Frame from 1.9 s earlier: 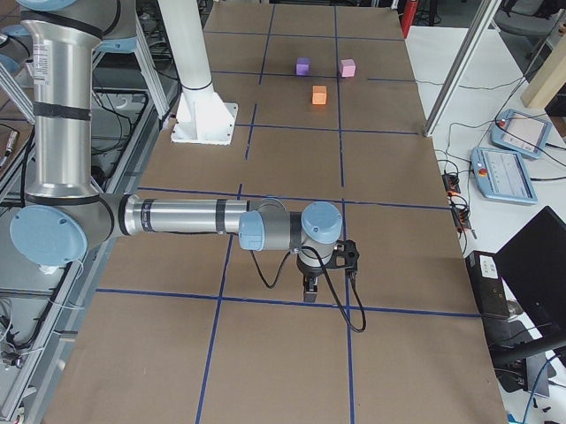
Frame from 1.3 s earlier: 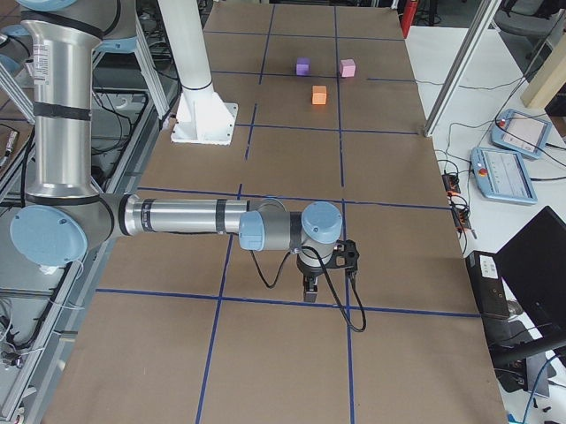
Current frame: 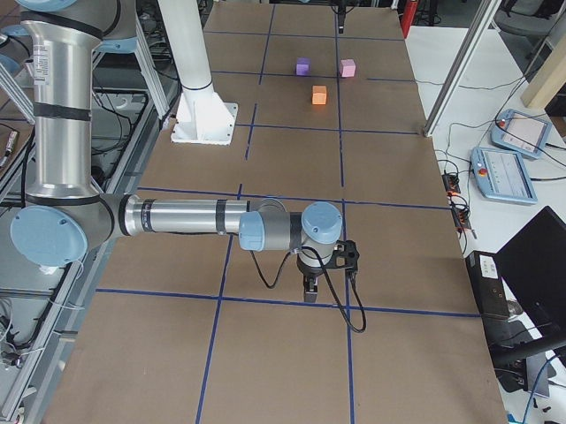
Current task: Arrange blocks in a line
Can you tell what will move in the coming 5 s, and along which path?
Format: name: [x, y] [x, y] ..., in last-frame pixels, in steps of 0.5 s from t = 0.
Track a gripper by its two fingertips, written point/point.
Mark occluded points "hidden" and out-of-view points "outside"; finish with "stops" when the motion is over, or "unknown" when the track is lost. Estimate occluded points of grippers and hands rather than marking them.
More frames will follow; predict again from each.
orange block: [319, 95] [319, 95] [319, 95] [319, 95] [319, 95] [320, 94] [323, 83] [326, 73] [328, 64] [324, 64] [323, 64]
right gripper: [341, 33]/[341, 26] [332, 59]/[332, 52] [324, 83]/[324, 75] [323, 88]/[322, 81] [321, 94]/[321, 87] [321, 97]/[321, 90] [324, 87]/[324, 80] [327, 76]/[327, 69] [329, 67]/[329, 61] stops

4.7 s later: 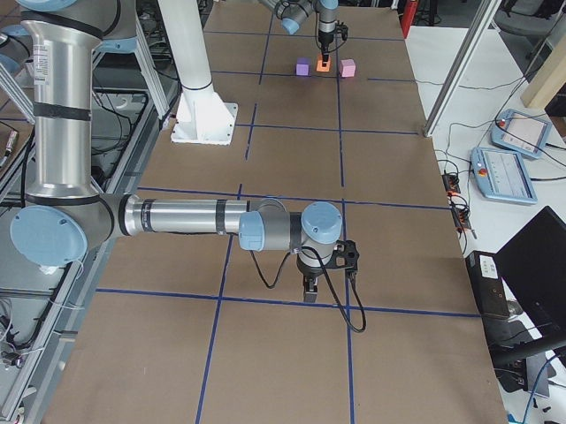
right gripper: [325, 66]/[325, 60] [325, 67]/[325, 61] [325, 68]/[325, 62] [326, 68]/[326, 61] [329, 60]/[329, 53] [335, 29]/[335, 22] [340, 8]/[339, 2] outside outside outside outside

